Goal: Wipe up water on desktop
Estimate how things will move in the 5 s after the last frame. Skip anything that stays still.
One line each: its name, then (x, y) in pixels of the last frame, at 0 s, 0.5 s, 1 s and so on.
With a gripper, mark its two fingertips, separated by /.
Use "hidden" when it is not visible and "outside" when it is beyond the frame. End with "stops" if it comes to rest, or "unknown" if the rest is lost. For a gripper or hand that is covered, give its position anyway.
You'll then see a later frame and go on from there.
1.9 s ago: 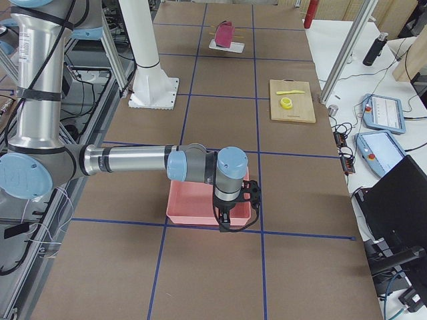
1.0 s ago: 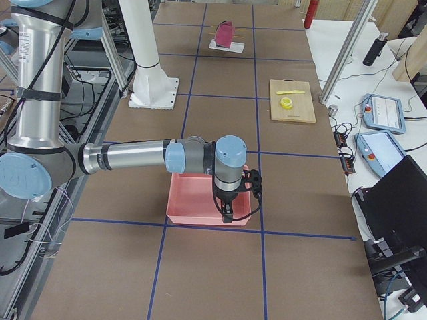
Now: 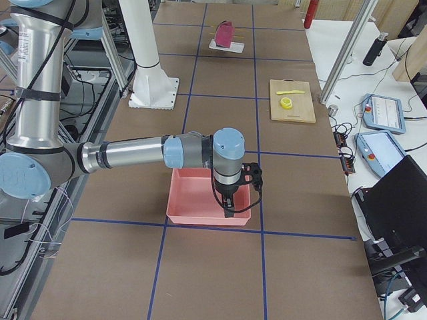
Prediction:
robot's left gripper: outside outside outside (241, 8)/(237, 12) (236, 22)/(233, 24) (235, 29)/(233, 31) (234, 31)/(233, 31) (234, 30)/(233, 30) stops
robot's right gripper: (224, 192)/(227, 214) (227, 189)/(231, 211) (235, 176)/(239, 197) (237, 150)/(238, 168) (233, 140)/(233, 157) stops

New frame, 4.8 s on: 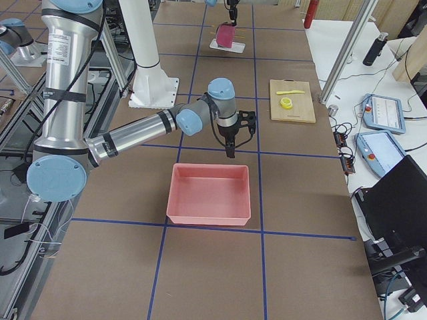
pink cloth: (225, 35) (225, 35) (226, 35) (227, 35) (228, 34) (236, 33) (247, 33) (251, 34) (244, 40) (238, 46) (234, 52)
robot's left gripper: (236, 27)/(235, 28) (236, 28)/(235, 28) (235, 28)/(235, 29) (236, 28)/(235, 29) (236, 28)/(236, 28) (244, 23)/(244, 23) (256, 20)/(256, 20) (260, 22)/(261, 21) (250, 31)/(250, 31) (239, 36)/(240, 36) (237, 39)/(240, 37)
robot's right gripper: (233, 140)/(233, 157) (233, 140)/(233, 157) (233, 140)/(232, 157) (233, 140)/(232, 157) (233, 139)/(233, 156) (240, 121)/(243, 137) (240, 86)/(247, 98) (228, 66)/(235, 74) (227, 55)/(234, 62) (230, 54)/(235, 60) (233, 59)/(233, 60)

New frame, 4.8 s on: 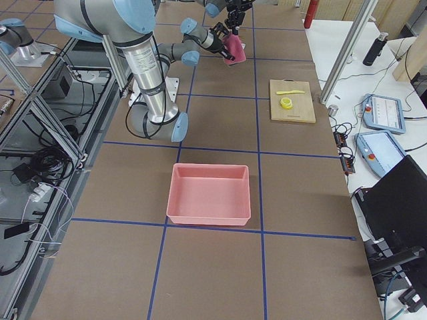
pink cloth: (234, 49) (234, 56) (234, 64) (234, 91) (228, 112) (227, 127) (229, 129) (231, 103) (230, 96) (226, 110) (222, 124)
robot's left gripper: (238, 38)/(238, 38) (240, 35)/(246, 32) (248, 20)/(254, 17) (248, 7)/(248, 10) (246, 3)/(244, 8) (243, 1)/(241, 6) outside/(240, 5) stops
robot's right gripper: (232, 57)/(234, 60) (233, 61)/(233, 61) (233, 72)/(234, 72) (232, 94)/(232, 94) (224, 118)/(224, 119) (222, 134)/(222, 134) (226, 134)/(226, 134) (227, 102)/(227, 103) (224, 99)/(223, 99) (215, 134)/(215, 134) (215, 140)/(215, 140)

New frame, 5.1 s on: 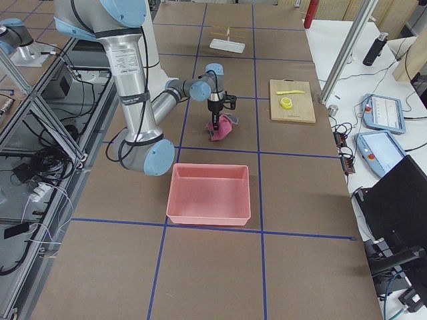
pink cloth: (222, 127) (227, 100) (230, 79) (217, 125) (205, 168) (199, 196) (198, 203) stops
robot's right gripper: (216, 134)/(216, 135) (219, 92)/(219, 92) (226, 80)/(225, 80) (224, 113)/(224, 114) (202, 163)/(202, 164) (191, 187)/(192, 194) (192, 185)/(194, 205) (202, 193)/(202, 215) (211, 198)/(210, 221) (218, 199)/(218, 222) (218, 197)/(219, 219)

